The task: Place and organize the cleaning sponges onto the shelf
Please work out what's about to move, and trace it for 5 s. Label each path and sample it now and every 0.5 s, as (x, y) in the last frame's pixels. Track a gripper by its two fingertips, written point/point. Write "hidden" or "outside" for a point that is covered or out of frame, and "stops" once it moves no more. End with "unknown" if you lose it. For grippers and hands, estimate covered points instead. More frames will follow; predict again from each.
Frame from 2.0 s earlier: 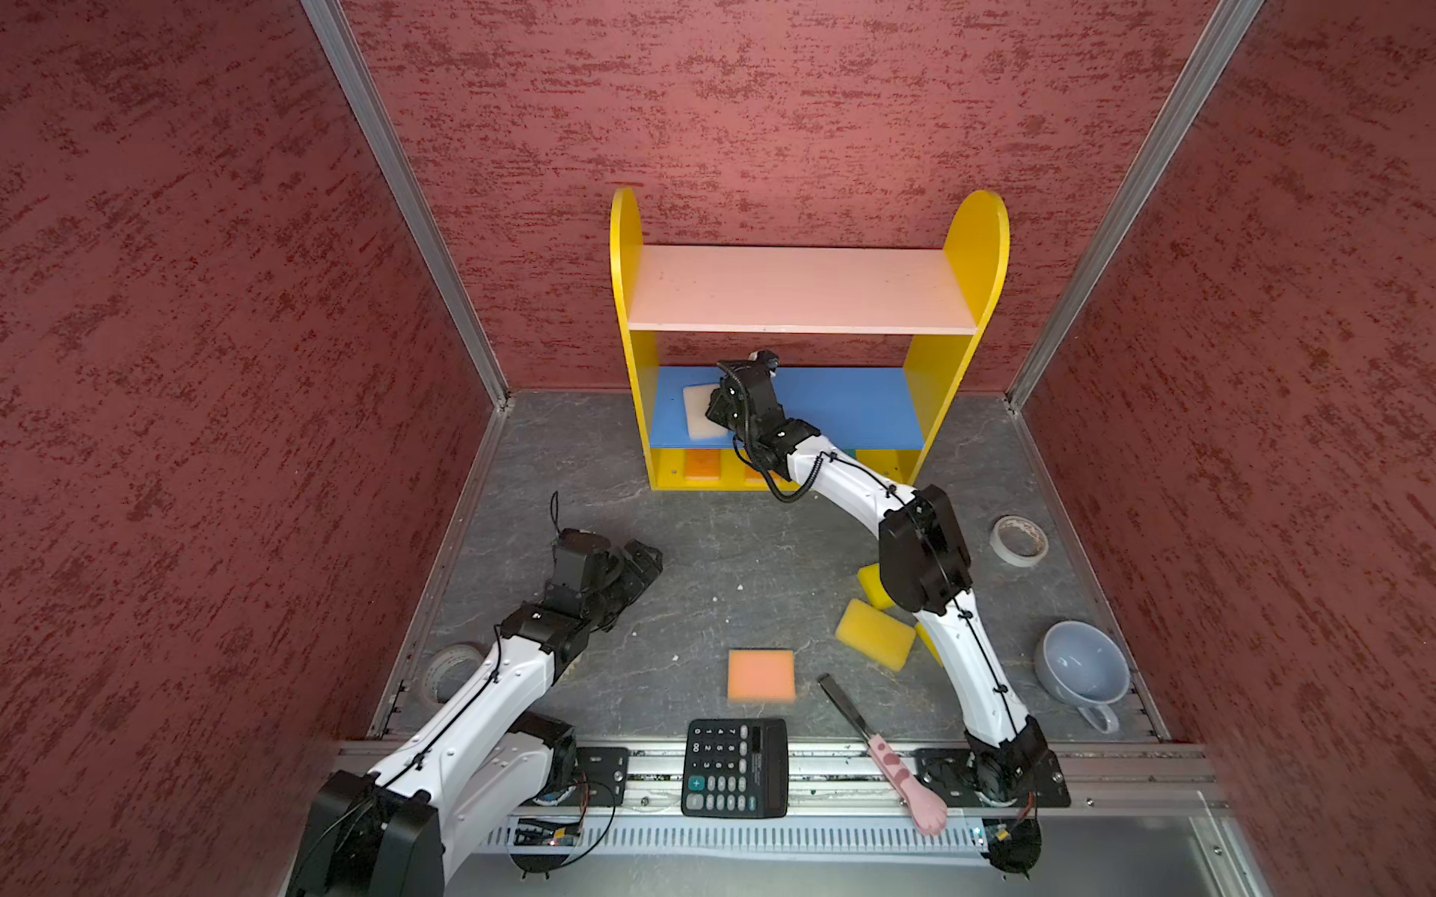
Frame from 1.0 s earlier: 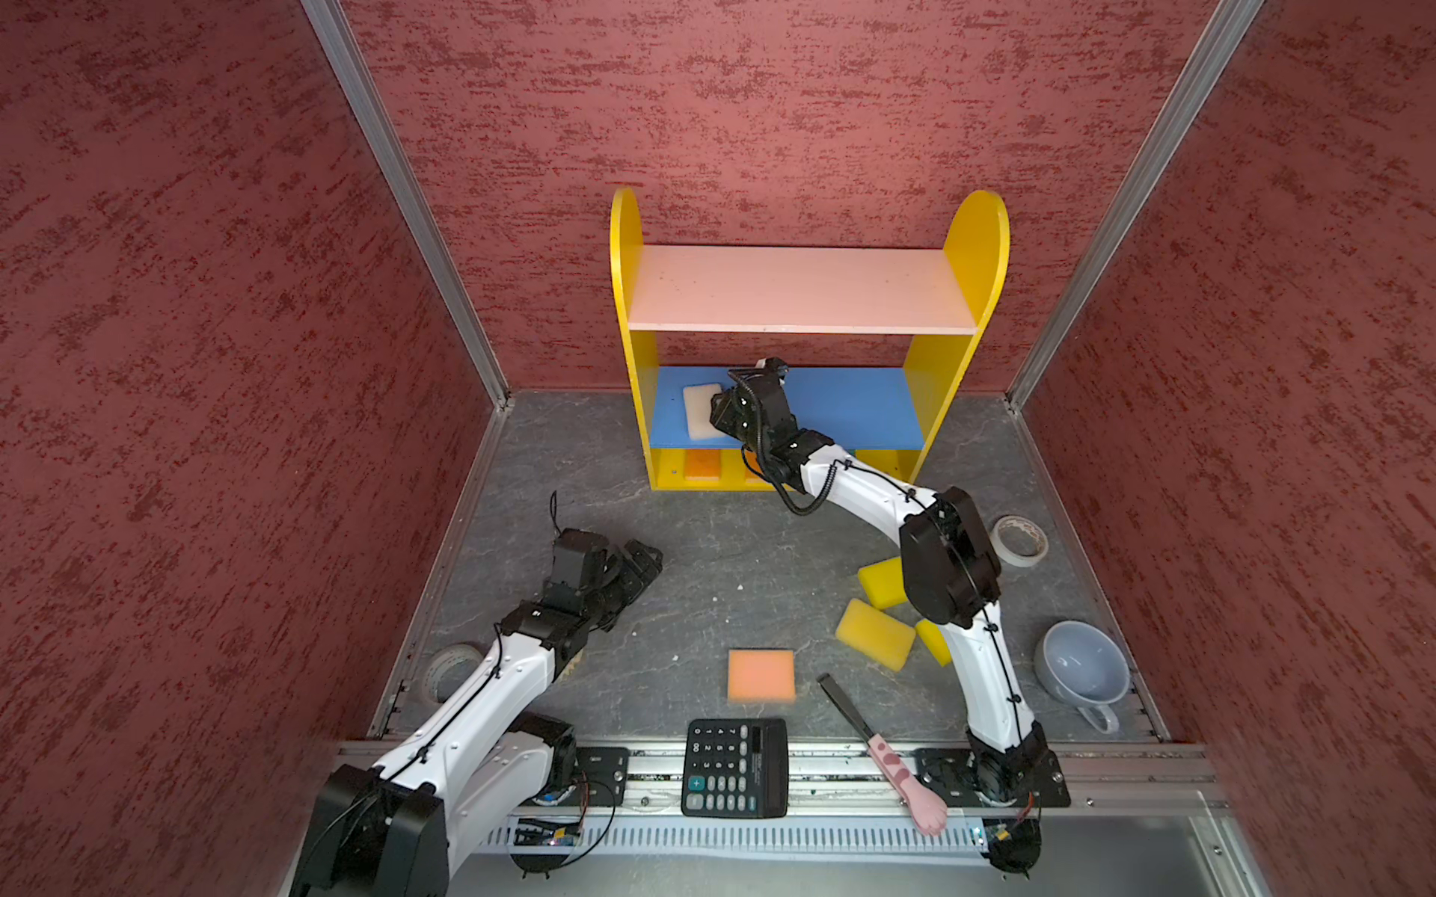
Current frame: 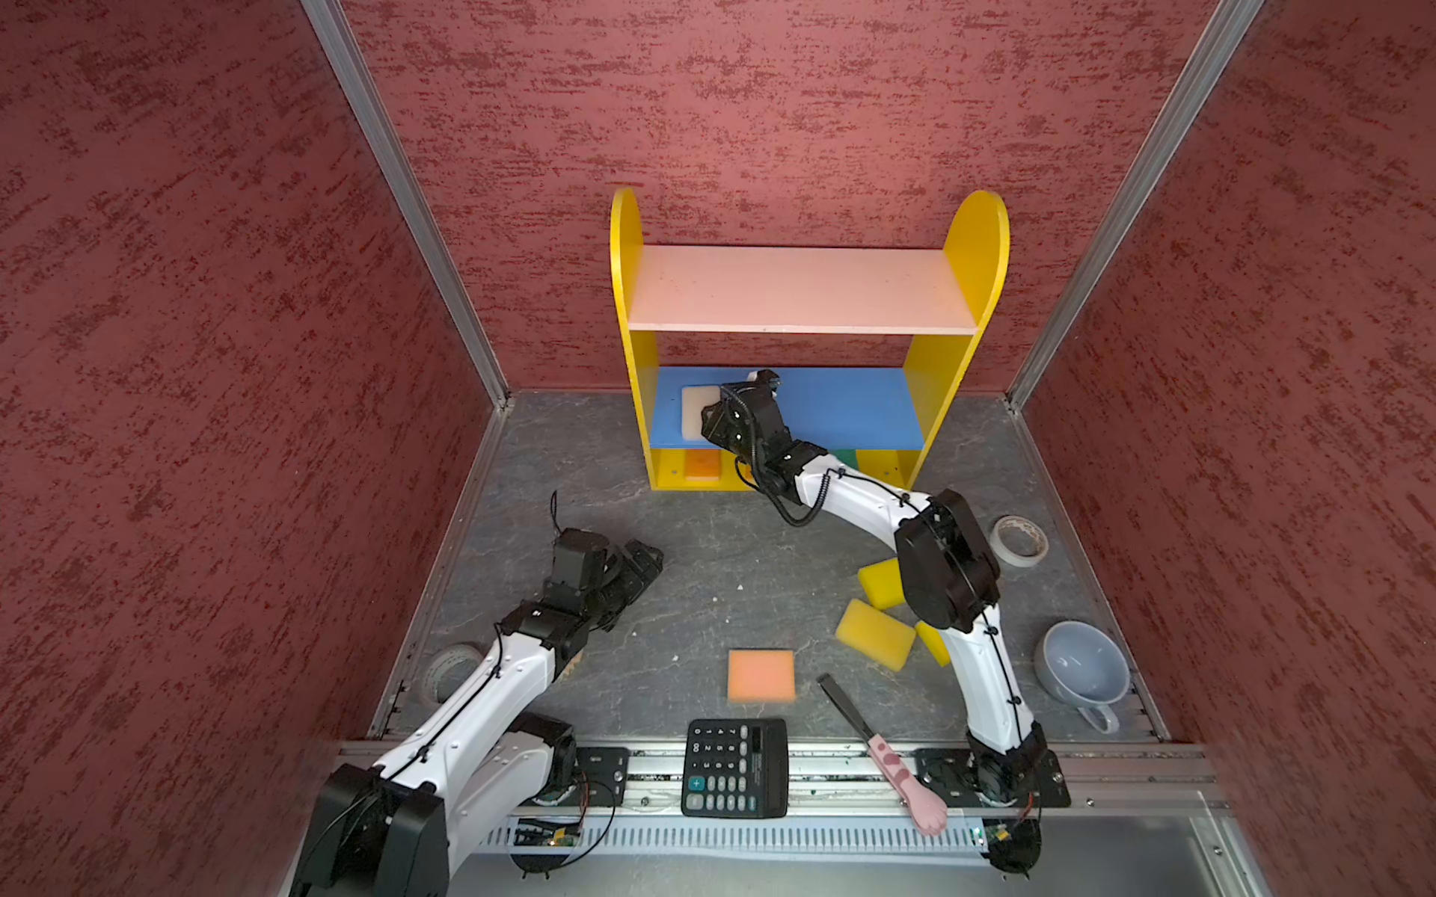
salmon orange sponge: (761, 675) (761, 675) (761, 675) (761, 675) (761, 675) (752, 675) (728, 609) (730, 532) (727, 500) (718, 498) (731, 485)
robot's left gripper: (628, 593)/(661, 555) (622, 566)/(657, 531) (658, 550)/(700, 522) (700, 547)/(742, 520) (713, 546)/(756, 520) (712, 544)/(754, 518) (691, 544)/(732, 515) (680, 532)/(720, 507) (715, 507)/(740, 492) (721, 492)/(722, 492) (735, 472)/(737, 472)
robot's right gripper: (707, 409)/(727, 419) (744, 408)/(772, 418) (813, 479)/(849, 481) (784, 558)/(813, 548) (773, 647)/(797, 633) (760, 670)/(774, 662) (739, 614)/(739, 614) (752, 519)/(752, 519) (737, 503)/(737, 504) (748, 506)/(756, 512) (764, 500)/(776, 500)

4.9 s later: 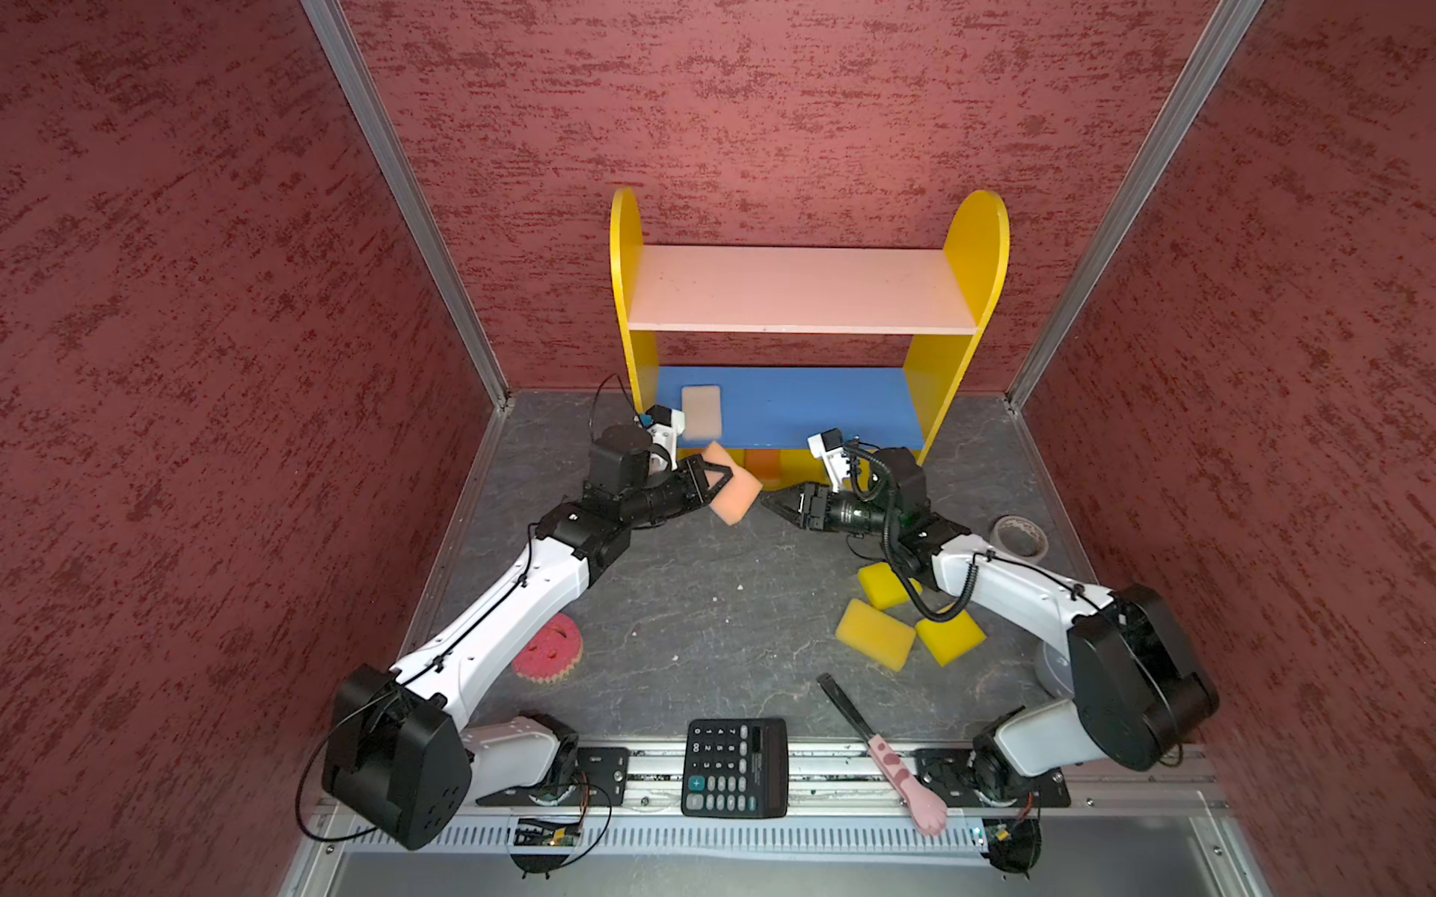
salmon orange sponge: (729, 484) (737, 489) (743, 490) (747, 487) (754, 467) (771, 426) (770, 412) stops
robot's left gripper: (729, 473)/(730, 473) (743, 481)/(744, 481) (749, 484)/(750, 483) (742, 481)/(761, 474) (670, 475)/(711, 460) (617, 489)/(663, 468) (610, 495)/(656, 473) stops
robot's right gripper: (762, 500)/(774, 501) (769, 500)/(783, 494) (762, 496)/(771, 492) (761, 487)/(761, 487) (772, 477)/(772, 477) (793, 428)/(793, 428) (786, 420)/(786, 420) (782, 420)/(782, 420) (780, 419)/(788, 424) stops

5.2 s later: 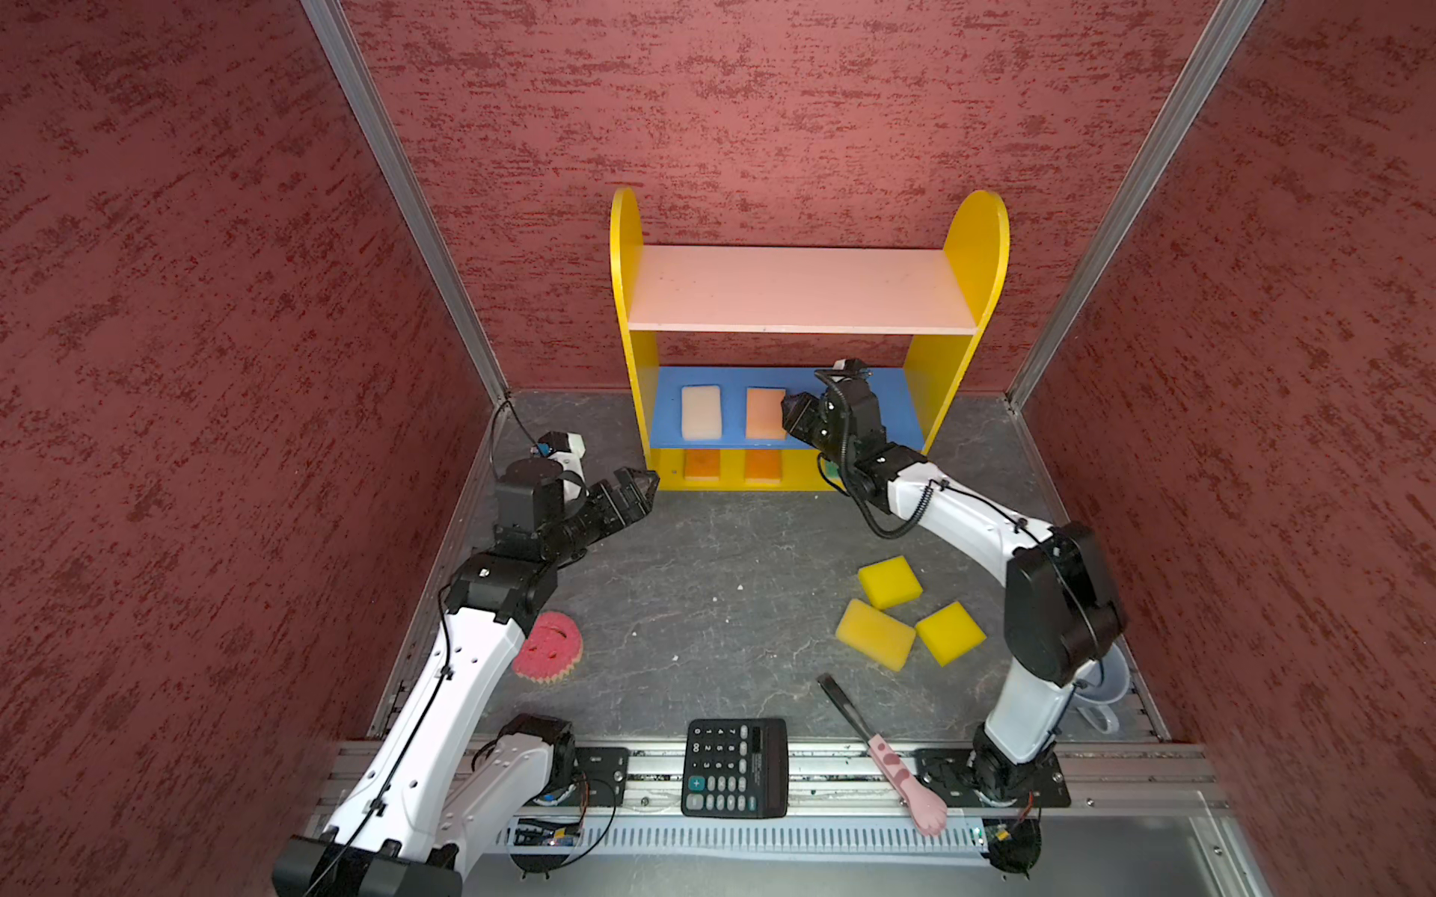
long golden yellow sponge: (875, 635) (875, 635) (875, 635) (875, 635) (875, 635) (865, 631) (846, 613) (819, 578) (797, 561) (774, 545) (786, 507)
robot's left gripper: (613, 499)/(656, 477) (688, 534)/(734, 519) (764, 579)/(808, 573) (829, 595)/(860, 592) (841, 604)/(860, 603) (852, 608)/(854, 608) (826, 580)/(827, 581) (798, 535)/(799, 536) (772, 510)/(773, 510) (751, 502)/(752, 503) (693, 481)/(738, 482)
robot's right gripper: (787, 400)/(806, 410) (827, 479)/(849, 486) (863, 518)/(892, 524) (886, 536)/(915, 544) (903, 529)/(930, 539) (904, 528)/(931, 539) (873, 514)/(895, 519) (816, 524)/(843, 520) (785, 527)/(807, 519) (785, 528)/(789, 527) (789, 501)/(789, 501)

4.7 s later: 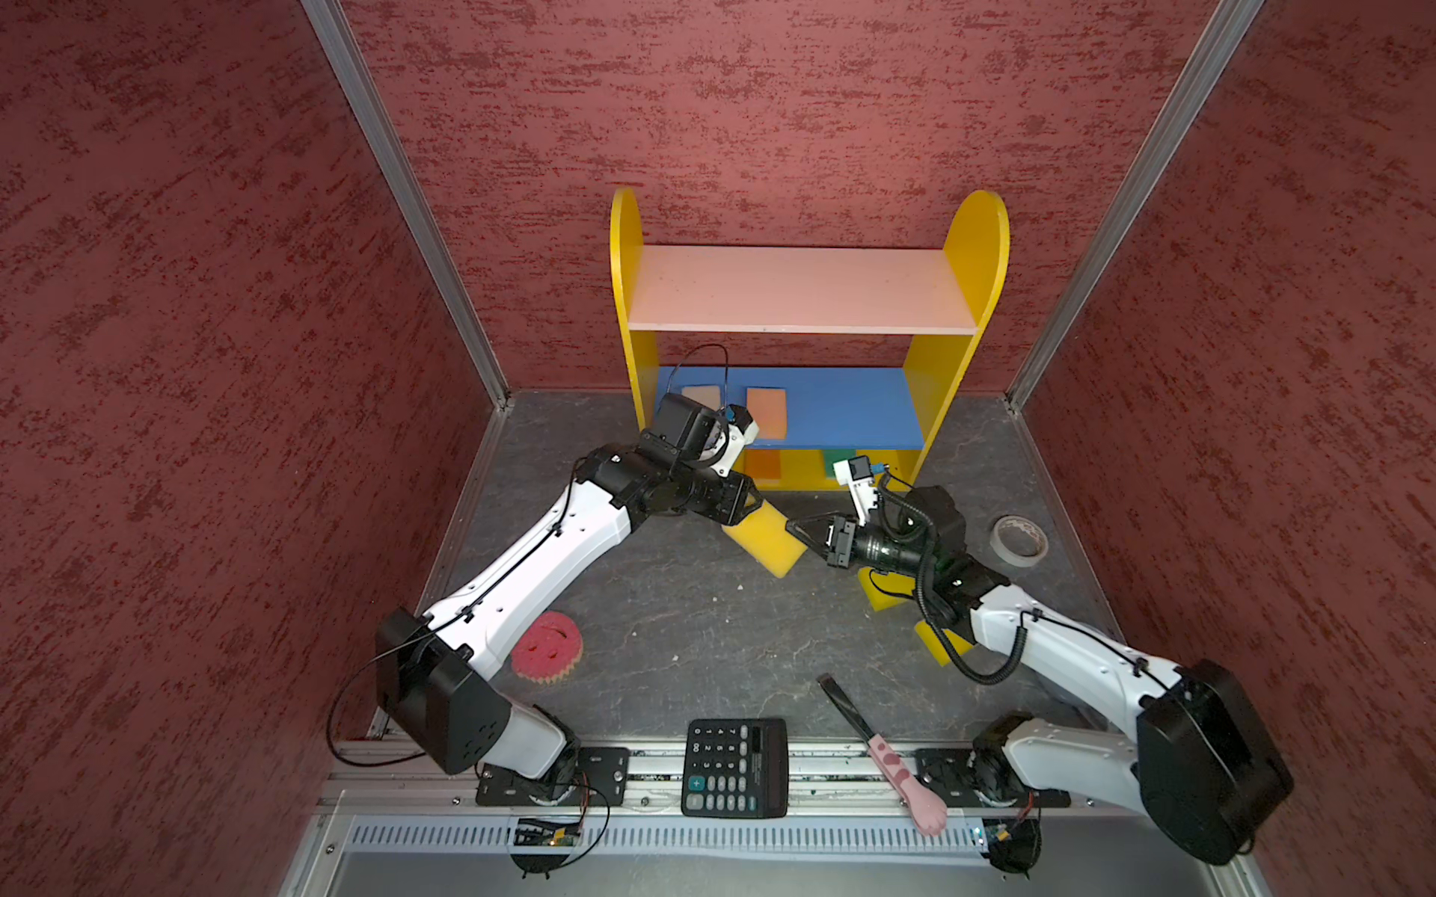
long golden yellow sponge: (765, 538) (800, 486) (835, 433) (846, 415) stops
robot's left gripper: (742, 495)/(760, 502) (667, 474)/(710, 472) (640, 465)/(684, 461) (644, 464)/(686, 459) (645, 470)/(686, 461) (646, 469)/(686, 458) (643, 468)/(683, 456) (641, 467)/(682, 454) (639, 466)/(680, 452) (639, 466)/(680, 452) (718, 493)/(767, 496)
robot's right gripper: (785, 526)/(786, 526) (806, 465)/(806, 465) (854, 431)/(855, 431) (865, 415)/(865, 415) (862, 406)/(862, 406) (859, 411)/(859, 411) (866, 412)/(866, 412) (866, 416)/(866, 416) (863, 415)/(870, 419) (867, 411)/(879, 418) (871, 437)/(883, 445)

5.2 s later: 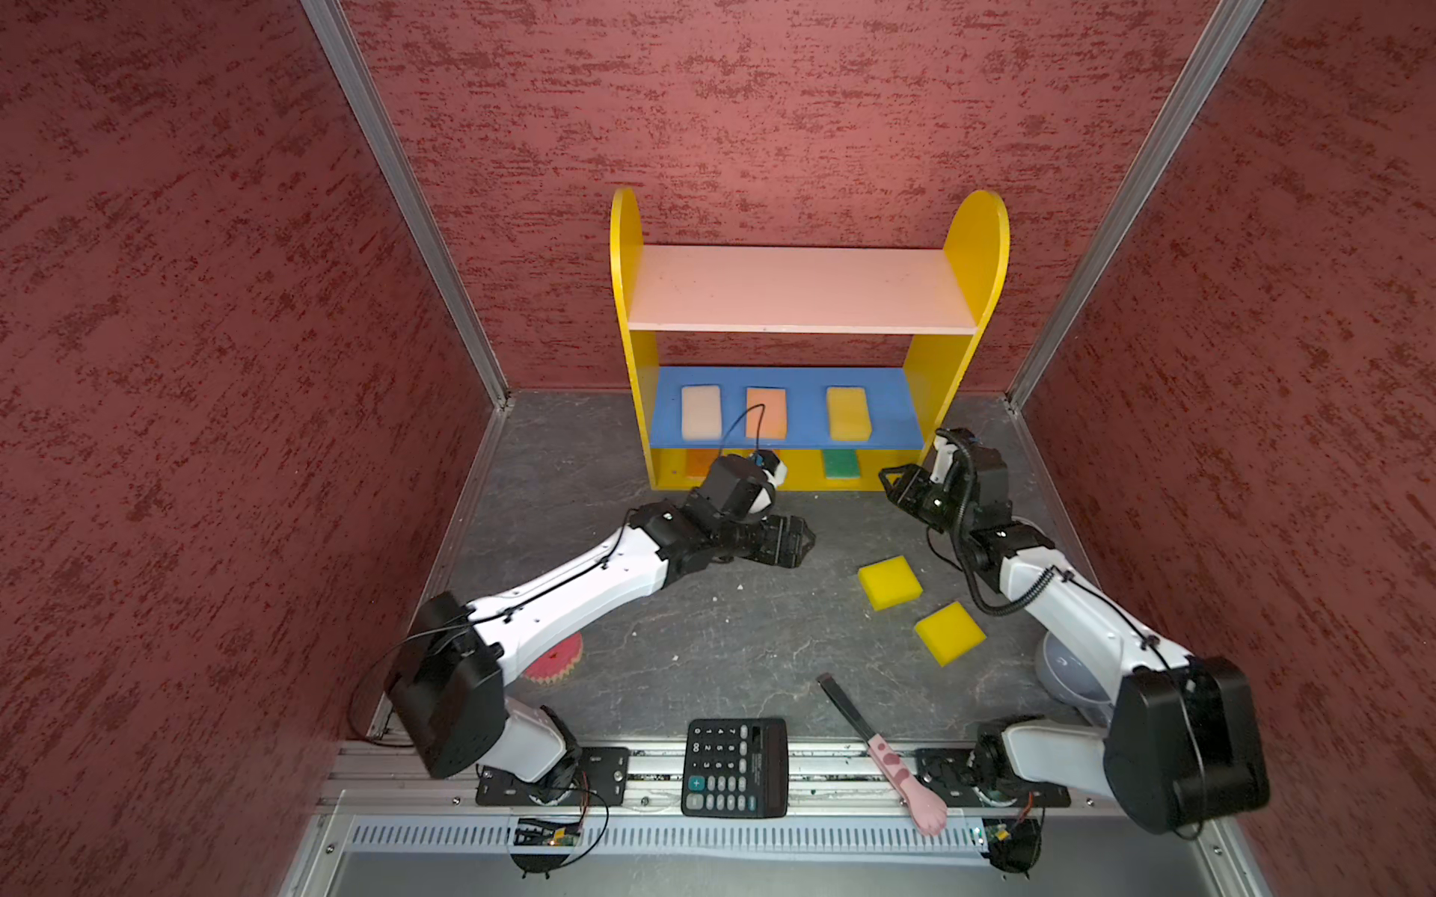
square bright yellow sponge: (889, 583) (889, 583) (889, 583) (893, 588) (887, 584) (873, 574) (867, 574) (861, 574) (863, 564) (866, 476) (785, 388)
robot's left gripper: (767, 531)/(812, 540) (839, 544)/(881, 555) (853, 556)/(888, 564) (870, 575)/(886, 579) (875, 584)/(876, 584) (841, 575)/(854, 576) (831, 567)/(857, 568) (850, 569)/(868, 569) (823, 532)/(845, 531) (751, 481)/(783, 479) (657, 437)/(695, 428)
robot's right gripper: (881, 473)/(893, 481) (881, 551)/(898, 562) (886, 568)/(903, 579) (894, 586)/(914, 599) (885, 575)/(903, 586) (880, 551)/(896, 562) (881, 573)/(896, 582) (866, 582)/(871, 586) (874, 574)/(874, 574) (885, 490)/(885, 490) (805, 390)/(805, 390)

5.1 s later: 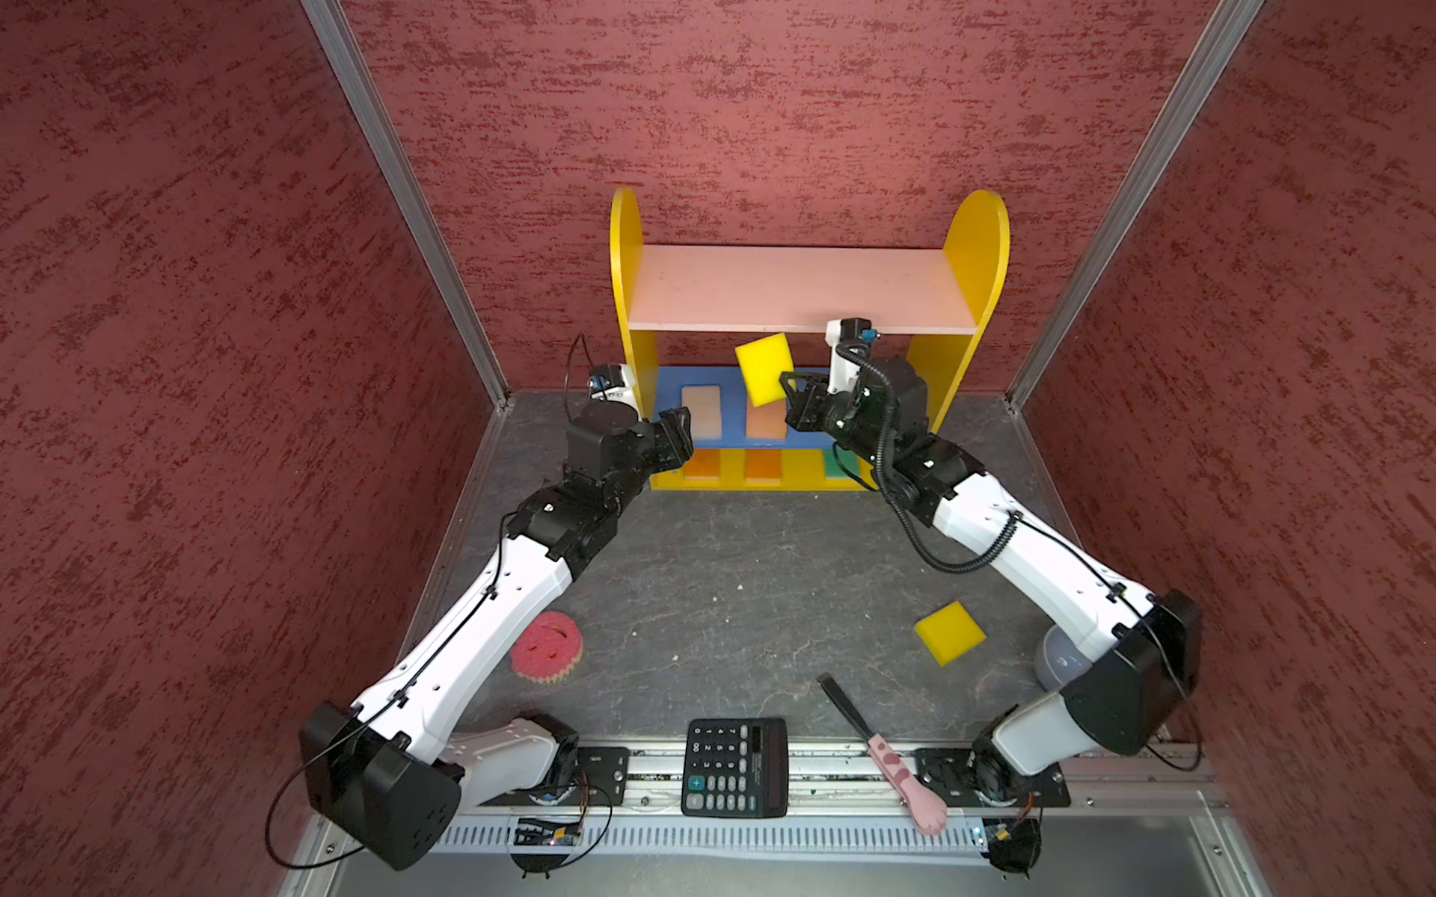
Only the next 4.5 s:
square bright yellow sponge: (765, 370) (728, 300) (718, 251) hidden (702, 283) stops
robot's left gripper: (650, 421)/(686, 412) (652, 295)/(683, 289) (719, 233)/(776, 233) (739, 263)/(754, 261) (700, 259)/(703, 258) (709, 254)/(713, 253) (693, 264)/(701, 261) (689, 303)/(691, 303) stops
robot's right gripper: (784, 376)/(784, 376) (750, 306)/(750, 306) (726, 260)/(726, 260) (722, 294)/(722, 294) (714, 286)/(730, 292) (714, 281)/(741, 291) (740, 276)/(763, 285) (746, 286)/(746, 287) (736, 293)/(736, 293) (732, 295)/(732, 295)

